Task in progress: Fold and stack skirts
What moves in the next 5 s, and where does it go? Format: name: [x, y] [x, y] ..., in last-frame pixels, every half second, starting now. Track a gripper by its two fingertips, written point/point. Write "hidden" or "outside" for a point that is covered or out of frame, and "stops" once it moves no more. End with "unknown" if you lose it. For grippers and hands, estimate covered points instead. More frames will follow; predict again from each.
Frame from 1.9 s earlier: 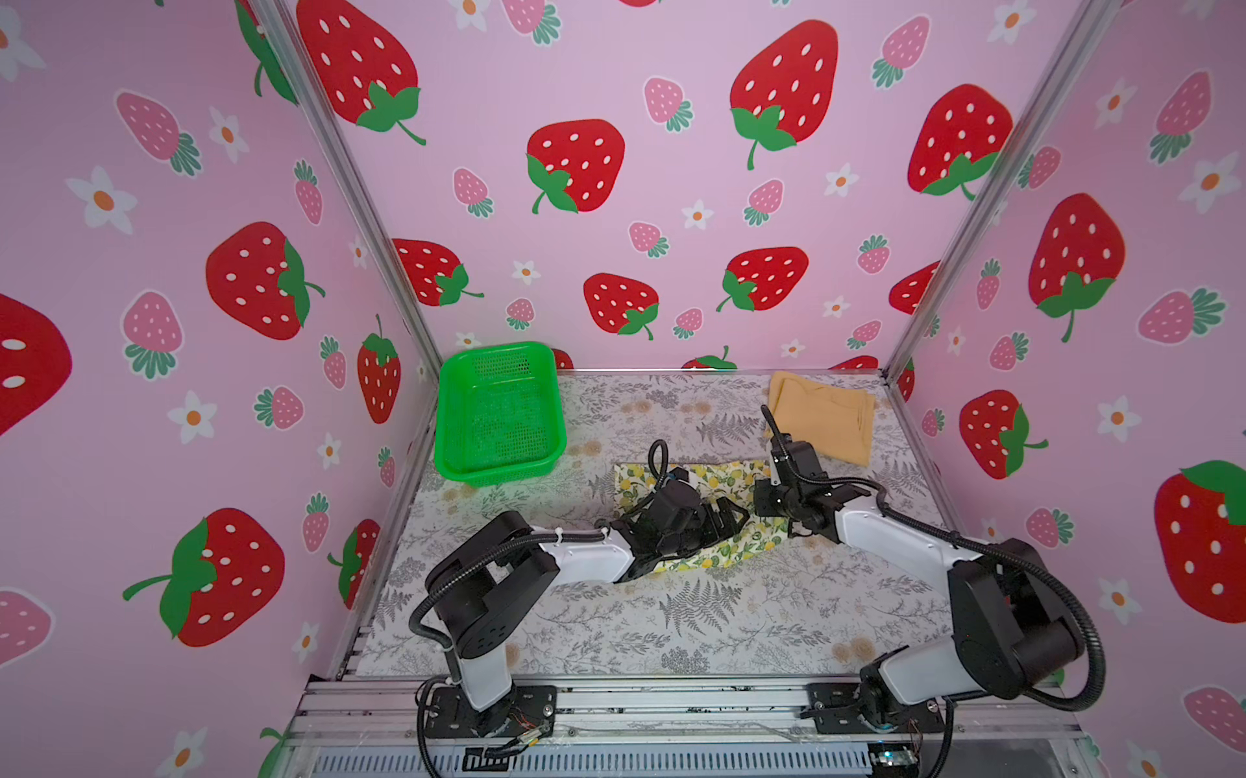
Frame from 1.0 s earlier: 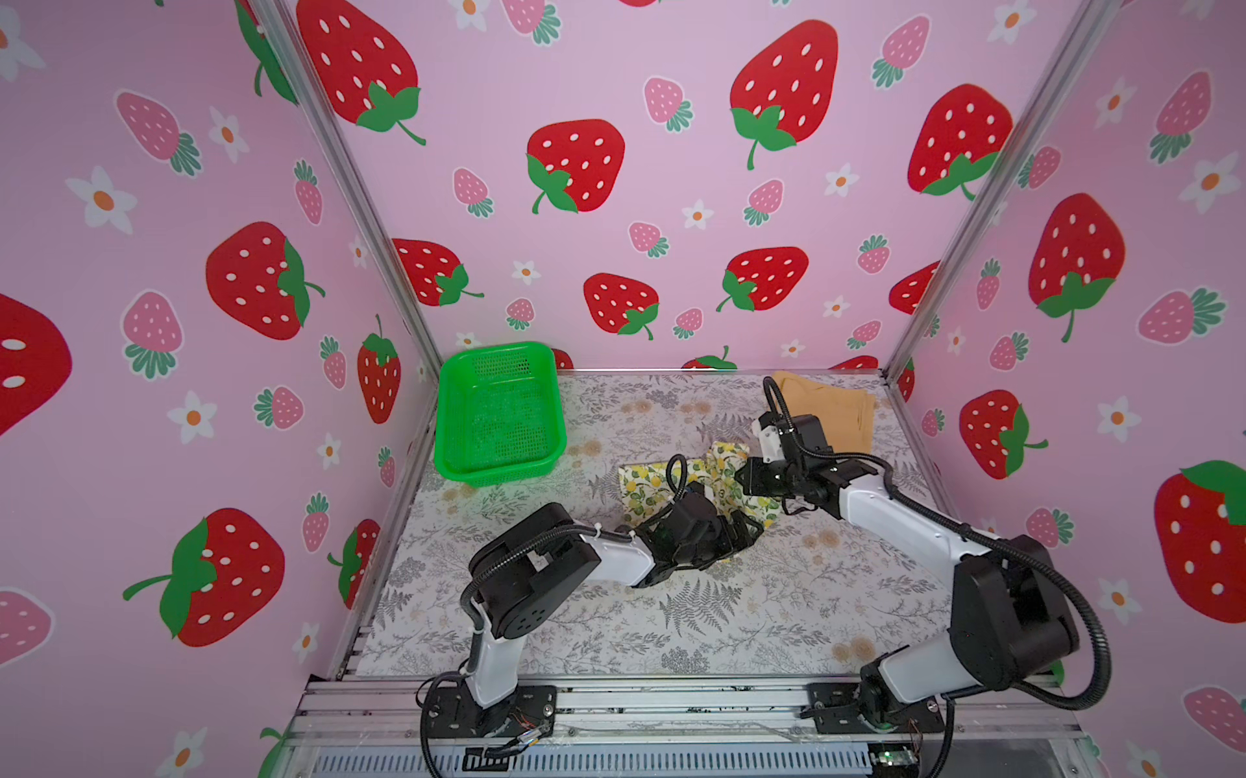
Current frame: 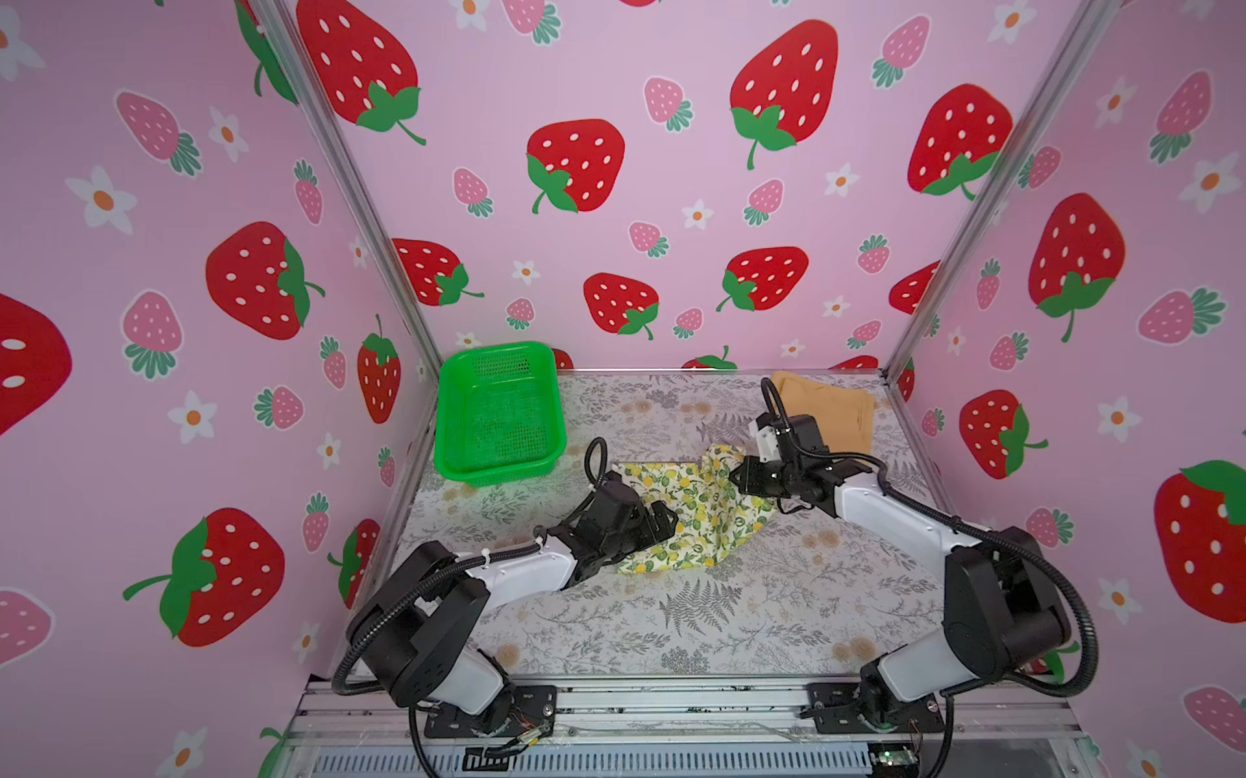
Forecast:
robot's left gripper: [639, 535]/[676, 519] [641, 539]/[678, 523] [646, 536]/[682, 520] [654, 534]/[689, 518] [656, 534]/[690, 518] [652, 537]/[687, 521] [646, 532]/[684, 517] [678, 525]/[716, 513] [671, 542]/[709, 528] [641, 527]/[676, 506] [635, 494]/[670, 473]
robot's right gripper: [730, 477]/[734, 477] [723, 474]/[726, 475] [702, 474]/[704, 475] [685, 484]/[687, 486] [674, 485]/[686, 499] [666, 463]/[680, 486] [665, 440]/[687, 458] [665, 448]/[690, 463] [673, 459]/[699, 474] [691, 478]/[718, 494] [679, 512]/[711, 522]

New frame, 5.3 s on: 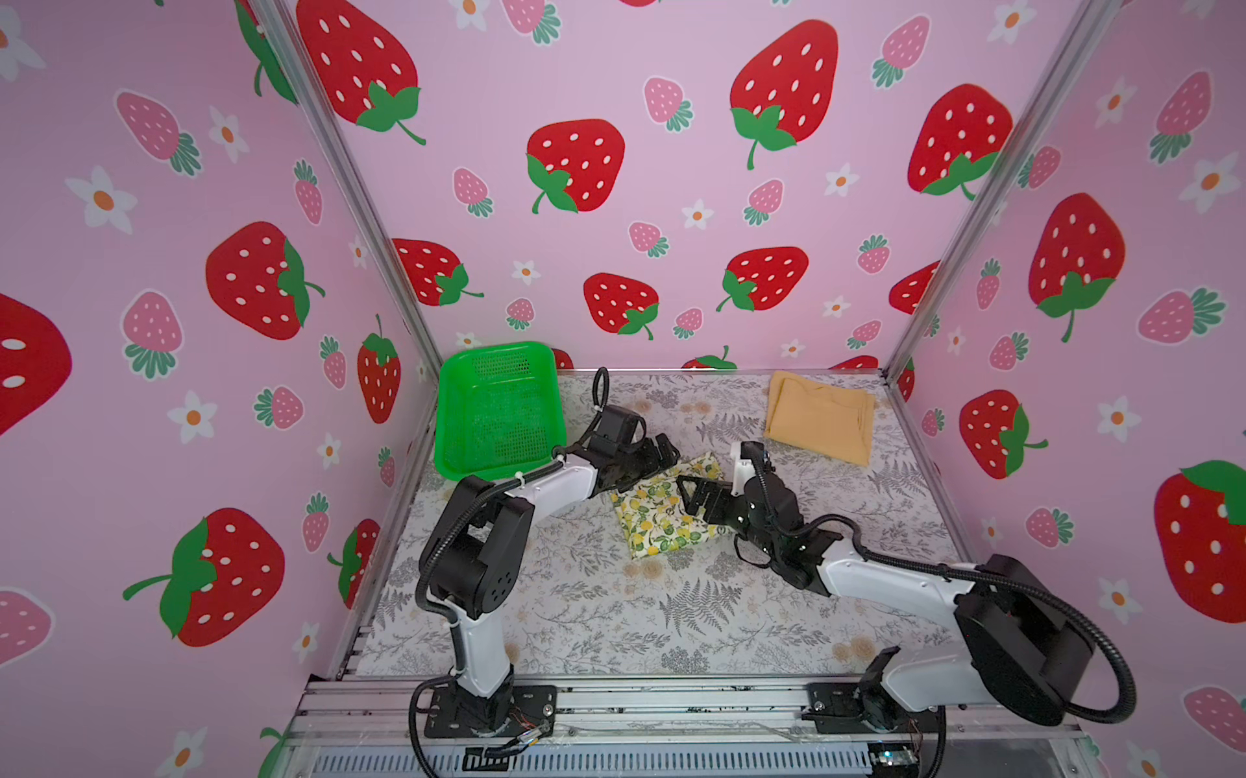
lemon print skirt: [672, 508] [675, 510] [676, 510] [668, 505] [666, 504] [666, 504] [666, 504] [666, 504] [667, 494] [706, 454] [756, 416]
robot's left gripper: [644, 474]/[679, 454] [641, 511]/[674, 489] [647, 536]/[679, 514] [629, 519]/[658, 494] [633, 487]/[664, 465] [634, 486]/[664, 463] [634, 486]/[664, 463] [634, 486]/[663, 463] [633, 472]/[663, 449] [622, 462]/[654, 441] [627, 478]/[657, 455]
robot's right gripper: [680, 477]/[716, 483] [673, 439]/[699, 444] [665, 468]/[685, 478] [678, 486]/[700, 497] [671, 472]/[700, 475] [690, 503]/[731, 503] [685, 502]/[725, 501] [696, 503]/[706, 503] [703, 485]/[705, 485] [734, 428]/[736, 428] [785, 385]/[788, 385]

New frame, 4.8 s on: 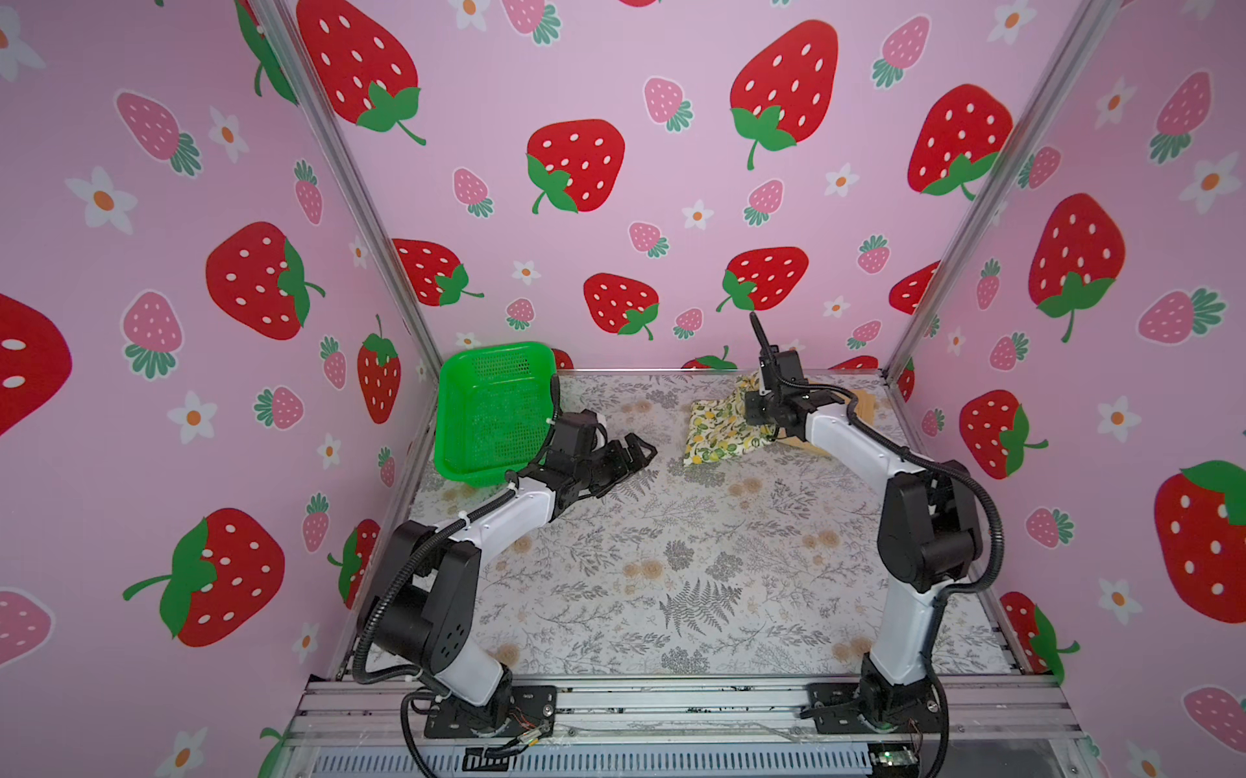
lemon print skirt: [734, 426] [789, 402] [817, 412] [822, 422] stops
robot's left gripper: [624, 473]/[655, 451] [628, 481]/[657, 458] [628, 484]/[657, 461] [622, 485]/[655, 465] [581, 481]/[624, 467] [500, 497]/[546, 478] [469, 502]/[516, 486] [467, 495]/[513, 479] [492, 483]/[538, 477] stops
robot's right gripper: [762, 402]/[764, 402] [821, 374]/[824, 374] [862, 405]/[864, 405] [842, 410]/[876, 420] [806, 383]/[852, 393] [807, 438]/[854, 449] [813, 453]/[863, 458] [818, 466]/[869, 468] stops

